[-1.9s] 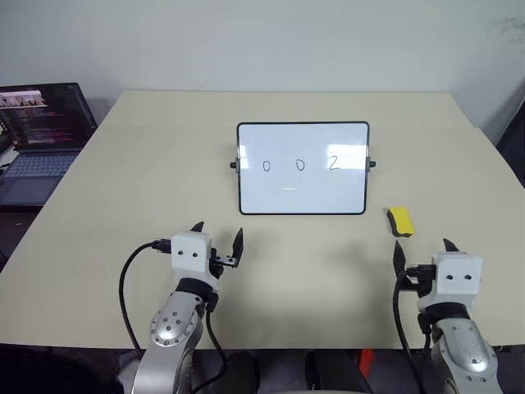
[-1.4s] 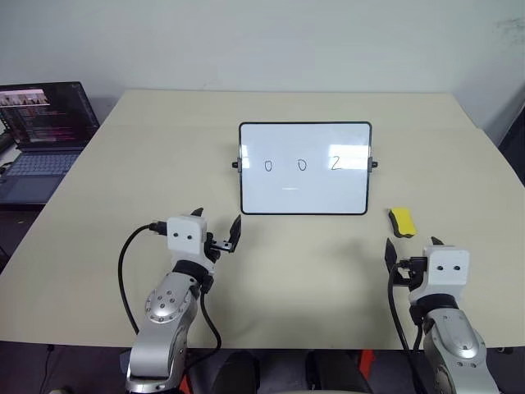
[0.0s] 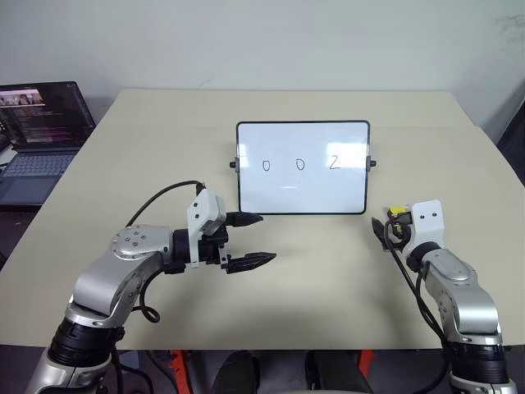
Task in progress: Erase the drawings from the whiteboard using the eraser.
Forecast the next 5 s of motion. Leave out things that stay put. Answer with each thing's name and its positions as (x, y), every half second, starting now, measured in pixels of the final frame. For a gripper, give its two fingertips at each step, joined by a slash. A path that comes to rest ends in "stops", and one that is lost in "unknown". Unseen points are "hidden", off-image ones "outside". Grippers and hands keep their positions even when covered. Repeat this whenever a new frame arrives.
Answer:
yellow and black eraser: (399, 222) (399, 222) (399, 222) (399, 222) (399, 219) (400, 218) (390, 192) (378, 163) (371, 147) (365, 139) (359, 135)
left gripper: (263, 218)/(276, 254) (267, 223)/(279, 261) (268, 227)/(280, 266) (268, 227)/(279, 267) (267, 228)/(279, 267) (267, 227)/(278, 266) (261, 213)/(273, 251) (249, 197)/(267, 230) (246, 187)/(268, 217) (256, 181)/(278, 213) (260, 179)/(282, 211)
right gripper: (372, 218)/(414, 213) (378, 214)/(418, 212) (382, 212)/(421, 211) (379, 215)/(418, 214) (387, 217)/(410, 214) (389, 218)/(409, 214) (380, 192)/(400, 189) (368, 165)/(389, 161) (361, 151)/(382, 145) (354, 143)/(376, 137) (349, 140)/(369, 133)

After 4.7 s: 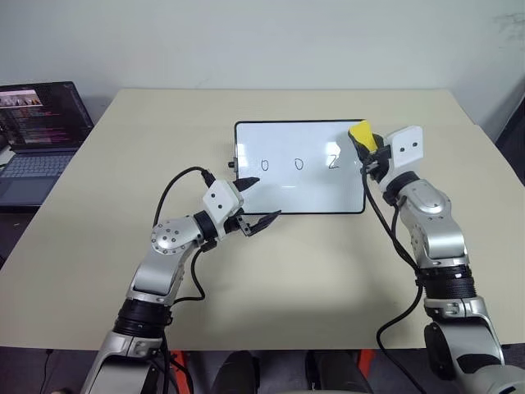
yellow and black eraser: (363, 136) (356, 135) (352, 148) (346, 157) (334, 182) (337, 188) (342, 180) (343, 171) (333, 149) (323, 128) (314, 135)
left gripper: (259, 179)/(281, 211) (260, 179)/(282, 211) (260, 179)/(281, 210) (260, 178)/(282, 210) (261, 177)/(283, 209) (262, 177)/(283, 209) (262, 176)/(284, 208) (260, 176)/(281, 208) (247, 180)/(269, 209) (234, 183)/(258, 211) (235, 180)/(261, 208)
right gripper: (352, 140)/(373, 134) (347, 140)/(367, 132) (343, 152)/(362, 144) (337, 160)/(355, 153) (327, 187)/(342, 177) (330, 194)/(345, 183) (333, 185)/(350, 175) (334, 176)/(352, 166) (324, 155)/(342, 145) (314, 134)/(332, 124) (306, 141)/(323, 131)

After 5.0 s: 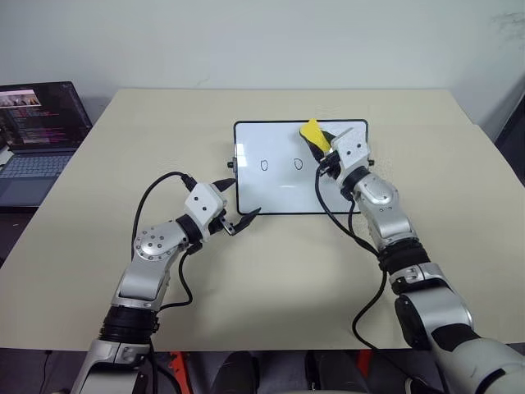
yellow and black eraser: (314, 135) (305, 151) (302, 169) (297, 192) (313, 167) (313, 156) (302, 176) (310, 178) (315, 163) (312, 156) (308, 146)
left gripper: (235, 180)/(261, 208) (235, 180)/(262, 209) (236, 178)/(262, 207) (237, 176)/(262, 204) (242, 177)/(266, 205) (243, 177)/(267, 205) (243, 180)/(266, 209) (242, 180)/(266, 209) (237, 182)/(262, 209) (216, 190)/(244, 214) (210, 193)/(241, 215)
right gripper: (306, 141)/(323, 131) (299, 157)/(313, 145) (295, 175)/(308, 163) (291, 199)/(303, 185) (307, 175)/(320, 163) (307, 162)/(321, 151) (295, 183)/(309, 171) (303, 185)/(317, 172) (306, 169)/(323, 158) (303, 162)/(321, 151) (299, 152)/(316, 140)

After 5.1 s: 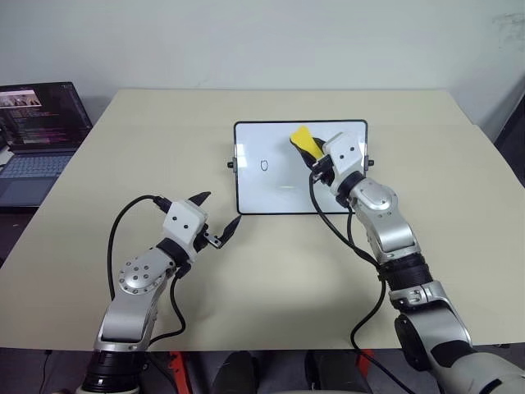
yellow and black eraser: (307, 144) (286, 135) (272, 153) (271, 169) (272, 188) (273, 152) (266, 165) (267, 183) (273, 164) (280, 145) (276, 169)
right gripper: (298, 149)/(315, 138) (279, 143)/(294, 130) (267, 159)/(279, 147) (267, 176)/(277, 163) (269, 195)/(277, 181) (267, 159)/(279, 144) (262, 173)/(271, 159) (263, 190)/(272, 175) (269, 172)/(279, 157) (275, 153)/(286, 140) (272, 176)/(282, 162)

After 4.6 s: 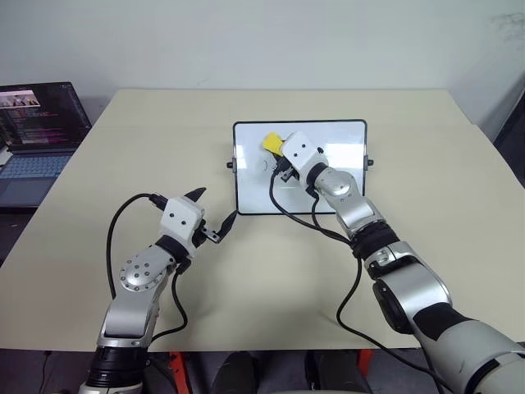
yellow and black eraser: (278, 147) (276, 174) (279, 176) (296, 168) (340, 167) (384, 186) (403, 208) (403, 215) (398, 216) (393, 215) (393, 215)
left gripper: (206, 188)/(237, 210) (205, 191)/(237, 212) (205, 192)/(237, 213) (212, 194)/(243, 215) (245, 200)/(273, 227) (260, 209)/(283, 240) (260, 221)/(280, 255) (259, 224)/(278, 258) (259, 224)/(278, 258) (259, 223)/(278, 258) (252, 217)/(274, 248)
right gripper: (273, 154)/(285, 141) (271, 182)/(282, 168) (273, 183)/(285, 169) (289, 174)/(303, 162) (332, 172)/(348, 162) (375, 191)/(394, 183) (393, 209)/(413, 205) (393, 215)/(413, 212) (387, 211)/(416, 210) (381, 207)/(419, 207) (382, 206)/(421, 206)

